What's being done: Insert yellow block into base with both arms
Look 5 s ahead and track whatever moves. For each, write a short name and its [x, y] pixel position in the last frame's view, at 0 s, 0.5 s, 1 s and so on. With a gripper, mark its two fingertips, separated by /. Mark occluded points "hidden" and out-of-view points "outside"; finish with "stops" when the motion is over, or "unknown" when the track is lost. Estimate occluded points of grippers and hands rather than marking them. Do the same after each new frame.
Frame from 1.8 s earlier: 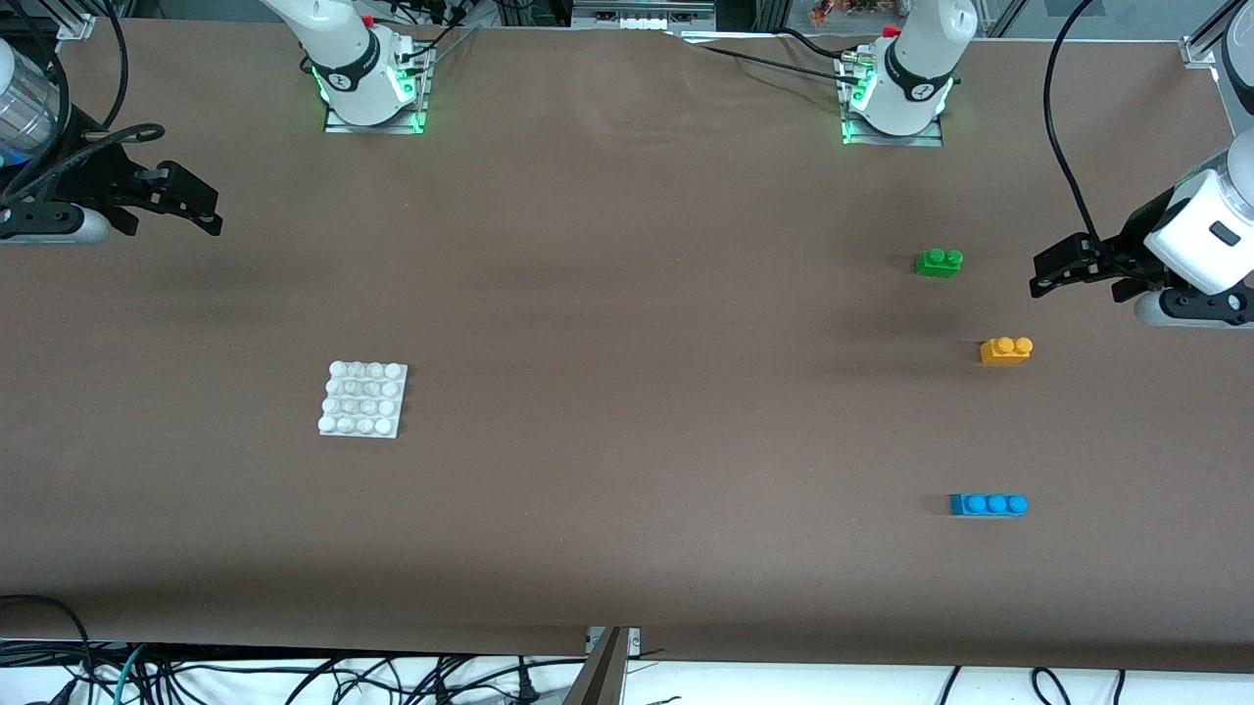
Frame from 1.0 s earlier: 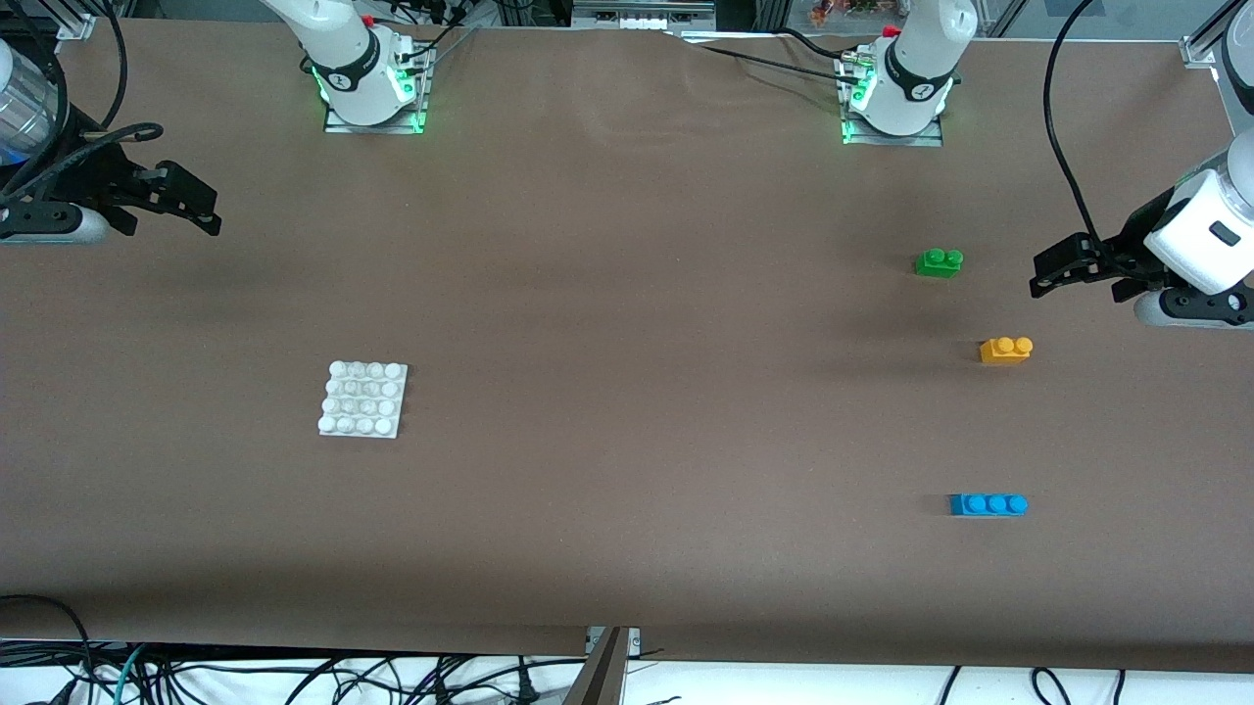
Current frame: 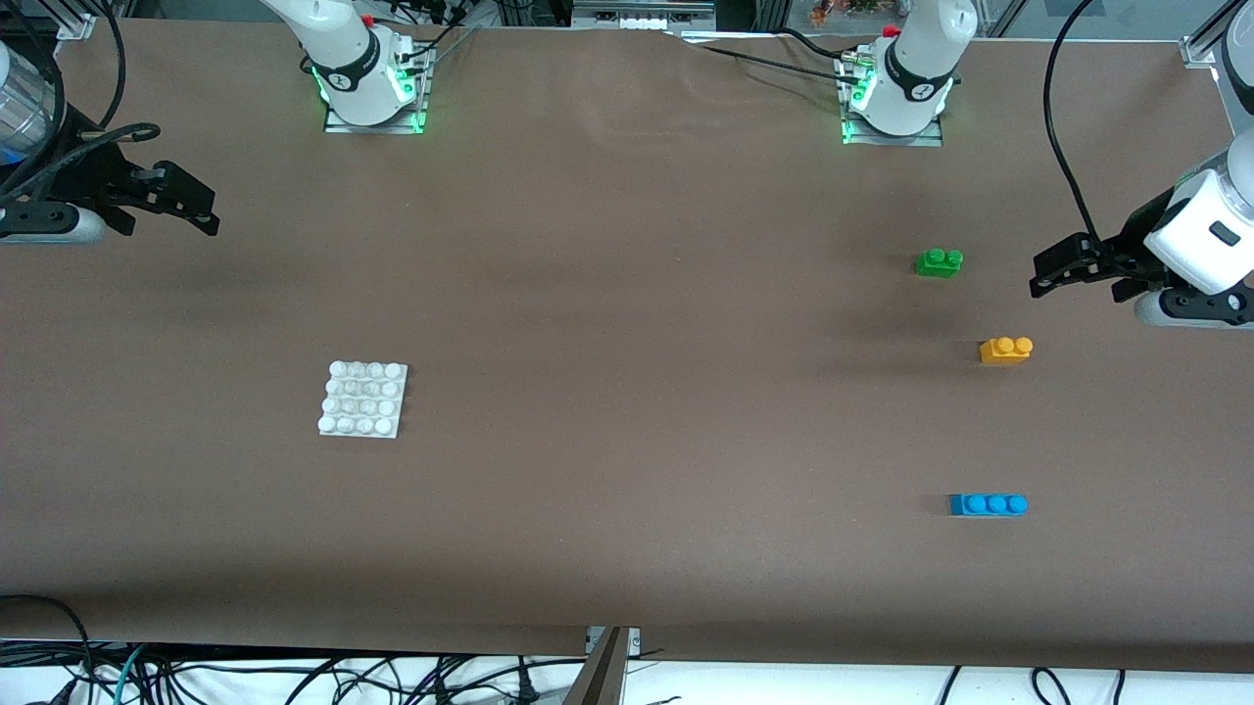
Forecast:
robot's right gripper: [135, 228]/[212, 228] [134, 228]/[211, 228] [134, 228]/[211, 228] [134, 228]/[211, 228] [138, 238]/[213, 239] [143, 258]/[217, 260] [203, 356]/[268, 358] [270, 409]/[325, 413] [298, 407]/[348, 412] [304, 400]/[353, 405] [305, 400]/[353, 405]

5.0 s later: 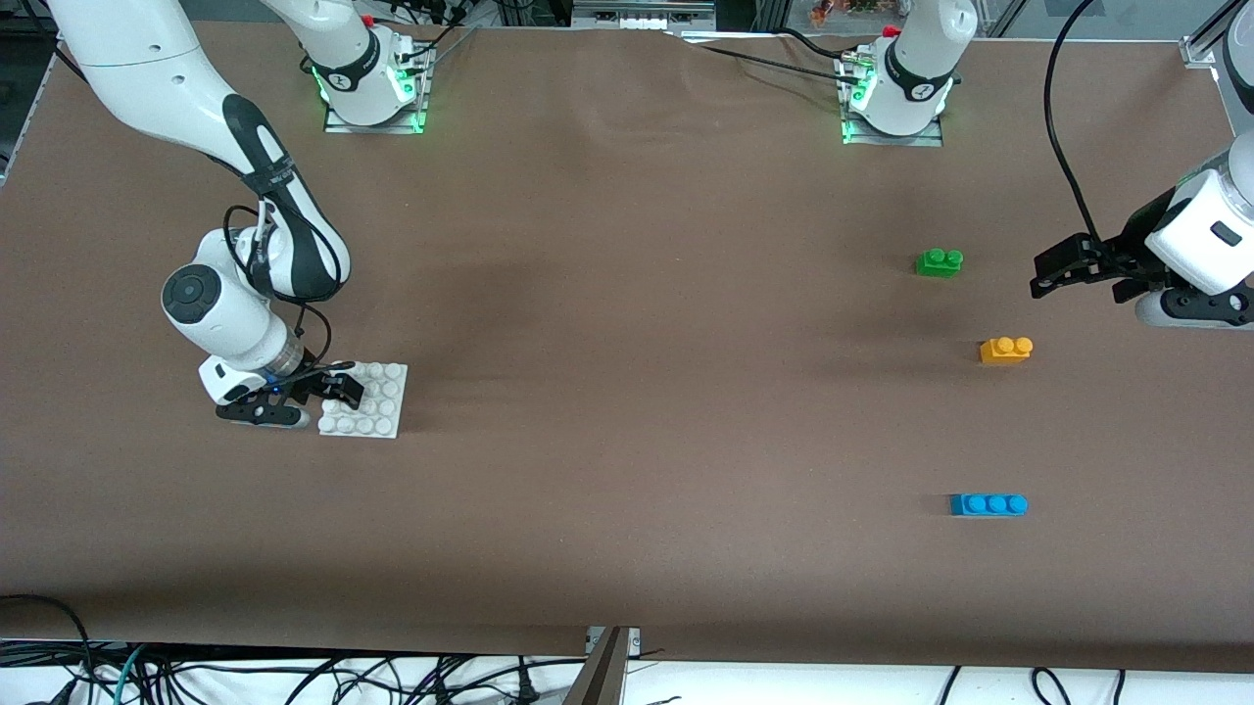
white studded base plate: [364, 400] [364, 400] [373, 402] [437, 404] [500, 406] [565, 402] [635, 376] [670, 360] stops
robot's left gripper: [1036, 290]/[1112, 293] [1036, 290]/[1112, 293] [1036, 290]/[1112, 293] [1036, 290]/[1112, 293] [1036, 290]/[1112, 293] [1035, 290]/[1112, 293] [1035, 290]/[1111, 293] [1036, 290]/[1112, 293] [1036, 291]/[1112, 294] [1028, 297]/[1102, 300] [1006, 321]/[1076, 324]
robot's right gripper: [306, 400]/[353, 405] [313, 403]/[354, 407] [326, 408]/[362, 411] [378, 409]/[414, 410] [456, 414]/[492, 415] [527, 406]/[564, 410] [598, 382]/[635, 383] [633, 366]/[670, 367] [619, 364]/[666, 370] [486, 370]/[546, 383] [229, 273]/[299, 281]

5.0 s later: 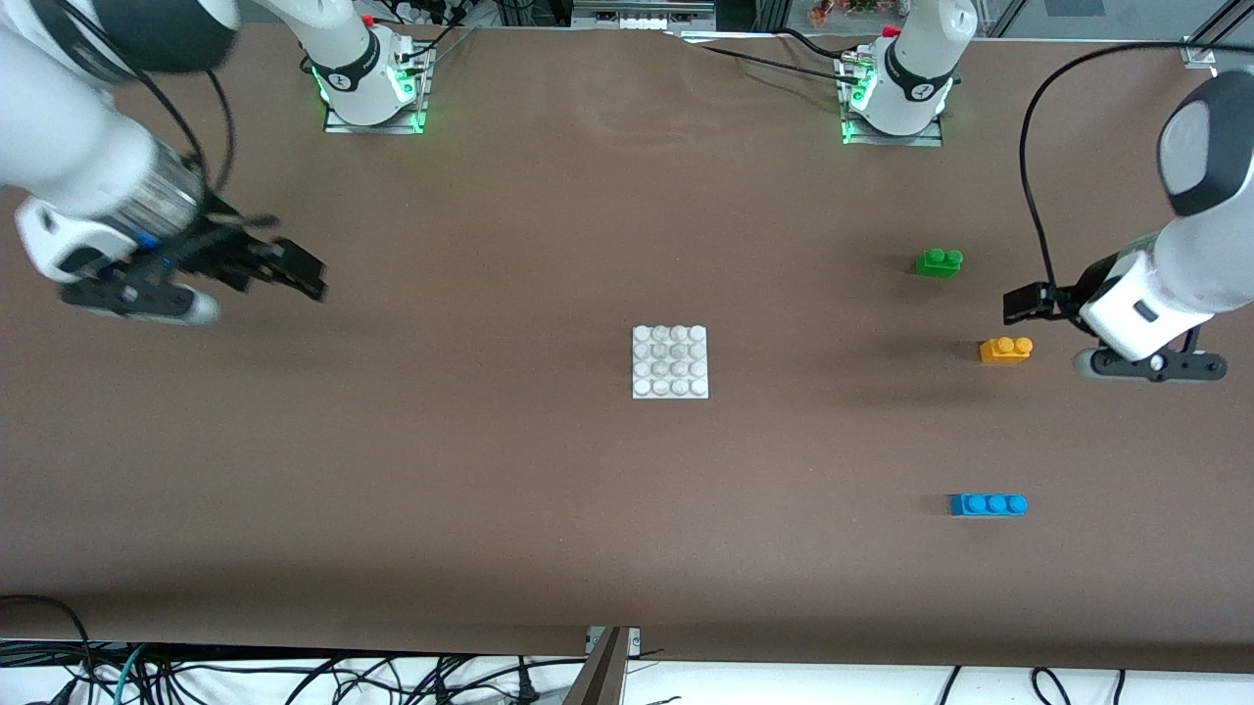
yellow block: [1005, 351] [1005, 351] [1005, 351] [1005, 351] [1005, 351] [1005, 351] [1005, 351] [1006, 351] [1010, 355] [993, 365] [927, 376]
robot's left gripper: [1008, 317]/[1079, 320] [1038, 354]/[1101, 353] [1008, 372]/[1064, 374] [1001, 365]/[1055, 370] [988, 358]/[1040, 364] [986, 354]/[1037, 361] [990, 347]/[1041, 353] [988, 346]/[1037, 351] [992, 349]/[1027, 352] [990, 362]/[1027, 367] [907, 371]/[946, 380]
robot's right gripper: [247, 285]/[316, 293] [106, 215]/[182, 223] [132, 236]/[206, 244] [133, 240]/[209, 246] [108, 238]/[187, 247] stops

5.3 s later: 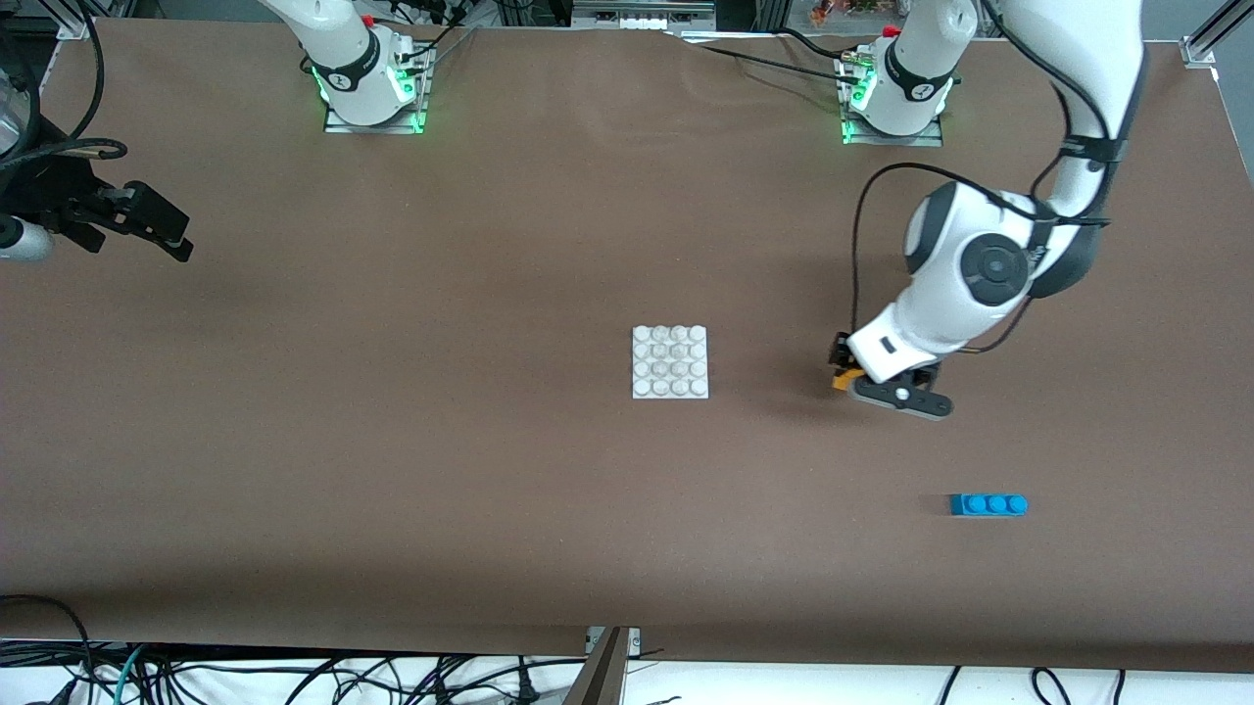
yellow block: [858, 376] hidden hidden hidden [680, 360] [679, 358] [676, 353] stops
robot's left gripper: [837, 370]/[877, 381] [739, 362]/[778, 372] [680, 360]/[717, 368] [658, 351]/[694, 359] [655, 351]/[692, 358] [656, 352]/[693, 355] [649, 343]/[686, 346] stops
robot's right gripper: [103, 245]/[184, 253] [104, 245]/[184, 253] [105, 245]/[185, 253] [113, 246]/[193, 254] [119, 253]/[198, 260] [123, 252]/[202, 259] stops

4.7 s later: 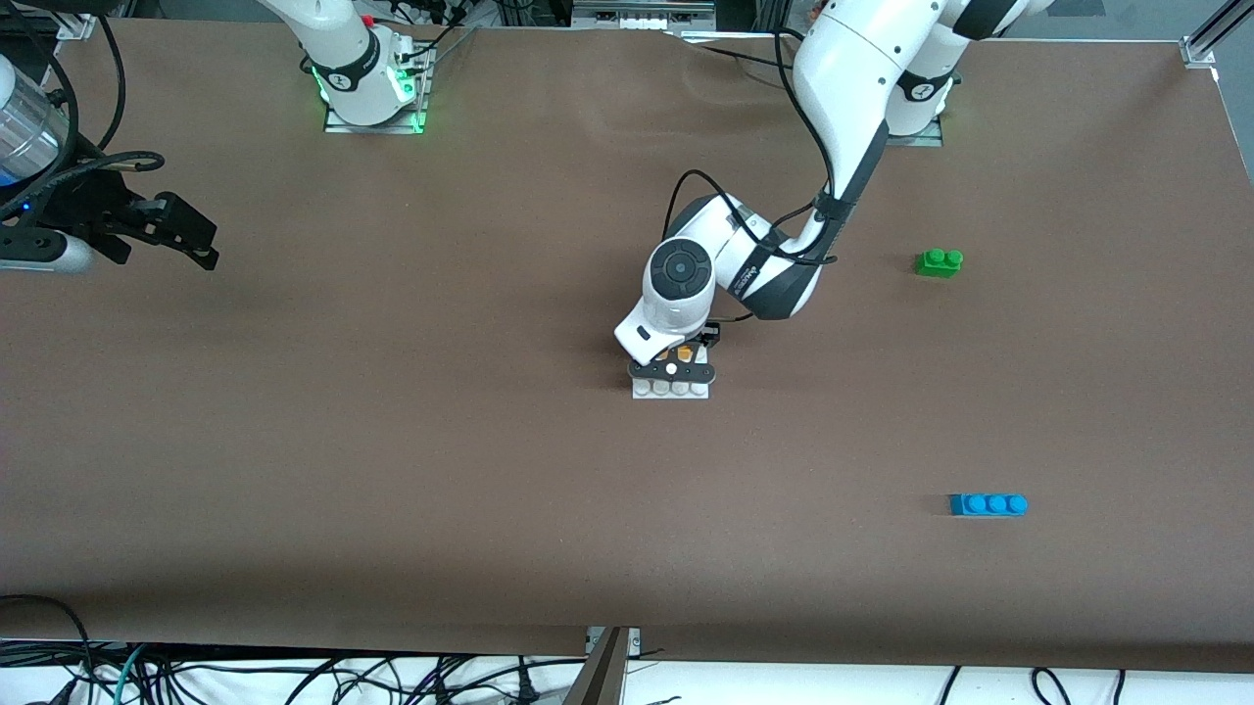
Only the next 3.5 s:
robot's left gripper: [652, 342]/[688, 344] [654, 343]/[690, 344] [645, 342]/[695, 343] [651, 349]/[706, 349] [714, 356]/[778, 349] [880, 334]/[952, 332] [993, 298]/[1066, 301] [1046, 272]/[1125, 281]

